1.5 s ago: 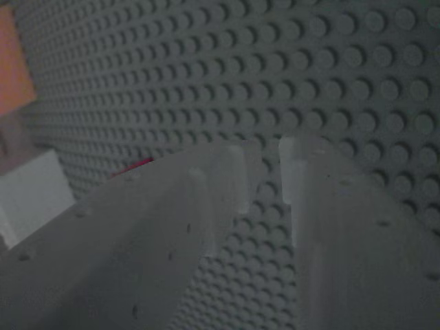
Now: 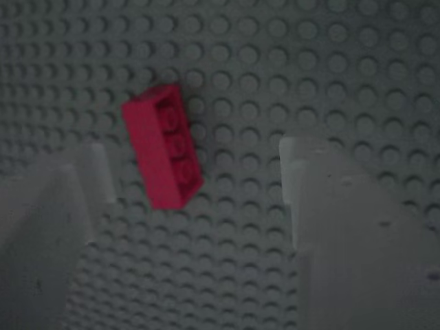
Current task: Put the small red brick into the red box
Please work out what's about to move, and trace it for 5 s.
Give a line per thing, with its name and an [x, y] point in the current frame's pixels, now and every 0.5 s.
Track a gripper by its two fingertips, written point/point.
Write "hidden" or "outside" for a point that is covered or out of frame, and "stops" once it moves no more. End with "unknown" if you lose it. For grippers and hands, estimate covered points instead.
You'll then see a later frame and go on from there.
small red brick: [163, 146] [199, 133] [236, 119] [243, 122] [238, 127] [238, 127] [238, 128] [358, 118] hidden hidden hidden
white robot gripper: [115, 147]/[283, 147] [129, 145]/[283, 147] [142, 144]/[283, 147] [180, 145]/[283, 147] [202, 147]/[283, 147] [202, 147]/[283, 147] [202, 147]/[283, 147] [183, 148]/[283, 147] [211, 150]/[283, 147] [258, 151]/[283, 147] [258, 150]/[283, 147]

